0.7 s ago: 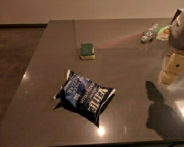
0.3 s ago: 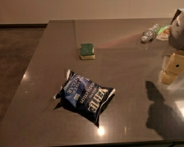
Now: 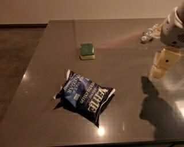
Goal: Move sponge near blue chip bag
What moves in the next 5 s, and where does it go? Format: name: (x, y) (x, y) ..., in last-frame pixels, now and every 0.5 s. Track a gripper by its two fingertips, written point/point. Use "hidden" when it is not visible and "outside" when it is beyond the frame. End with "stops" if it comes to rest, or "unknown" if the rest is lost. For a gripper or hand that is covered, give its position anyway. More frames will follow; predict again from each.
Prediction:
green and yellow sponge: (87, 52) (87, 52) (87, 52) (87, 52) (87, 52) (87, 52) (87, 52) (87, 51) (87, 50) (88, 48) (92, 49)
robot gripper: (154, 80)/(151, 35) (138, 74)/(139, 35) (123, 71)/(128, 36) (111, 68)/(119, 38) (104, 67)/(112, 39) (97, 66)/(106, 41) (92, 65)/(100, 42) (89, 62)/(96, 43) (90, 58)/(93, 48) (94, 55)/(94, 50) (99, 54)/(99, 49)

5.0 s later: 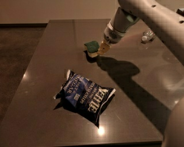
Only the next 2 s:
green and yellow sponge: (92, 49) (92, 55) (92, 61) (94, 68) (98, 74)
robot gripper: (99, 54)/(99, 49) (101, 61)/(101, 55) (103, 67)/(103, 61) (105, 74)/(105, 66) (107, 80)/(107, 70)

